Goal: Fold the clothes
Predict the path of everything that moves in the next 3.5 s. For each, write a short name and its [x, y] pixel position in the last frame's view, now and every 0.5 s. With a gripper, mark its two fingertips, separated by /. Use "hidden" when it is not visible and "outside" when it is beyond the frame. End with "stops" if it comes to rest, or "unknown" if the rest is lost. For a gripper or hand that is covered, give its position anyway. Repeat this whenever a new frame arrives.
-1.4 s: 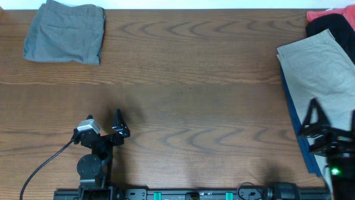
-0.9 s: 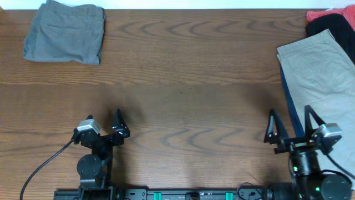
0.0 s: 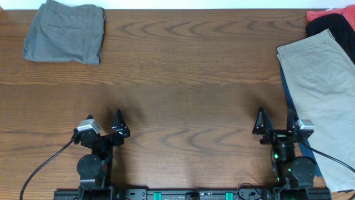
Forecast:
right gripper: [261, 107]/[290, 109] [266, 107]/[295, 112] stops

